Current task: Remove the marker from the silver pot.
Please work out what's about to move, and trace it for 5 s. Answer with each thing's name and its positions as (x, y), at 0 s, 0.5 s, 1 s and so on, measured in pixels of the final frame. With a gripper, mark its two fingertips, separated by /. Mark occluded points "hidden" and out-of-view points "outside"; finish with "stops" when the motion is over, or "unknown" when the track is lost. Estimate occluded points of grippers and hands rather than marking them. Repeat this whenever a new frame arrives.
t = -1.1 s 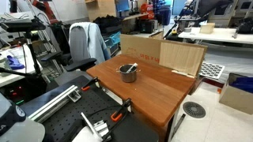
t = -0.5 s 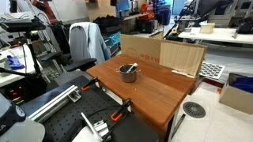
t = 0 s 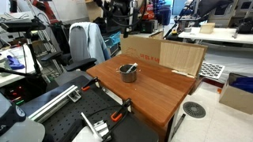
black and white marker: (130, 70) (130, 70) (130, 70) (130, 70) (130, 70) (130, 70) (130, 70) (130, 69) (131, 66) (135, 55) (150, 50)
gripper: (125, 37)/(109, 31) (132, 51)/(119, 44) (133, 60)/(122, 52) (134, 67)/(126, 59) (134, 69)/(126, 60) (137, 67)/(129, 59) (136, 68)/(132, 63) (134, 67)/(133, 65) (136, 64)/(134, 63) (140, 48)/(138, 47) (160, 40)/(158, 38)

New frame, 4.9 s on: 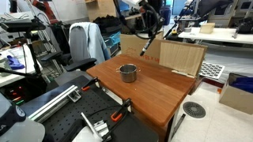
black and white marker: (147, 46) (159, 62) (153, 77) (154, 83) (154, 90) (154, 89) (154, 88) (154, 89) stops
gripper: (153, 38)/(150, 37) (170, 54)/(168, 51) (161, 72)/(160, 69) (162, 83)/(161, 81) (164, 92)/(162, 89) (165, 95)/(161, 87) (168, 93)/(160, 80) (170, 81)/(162, 69) (166, 65)/(157, 55) stops

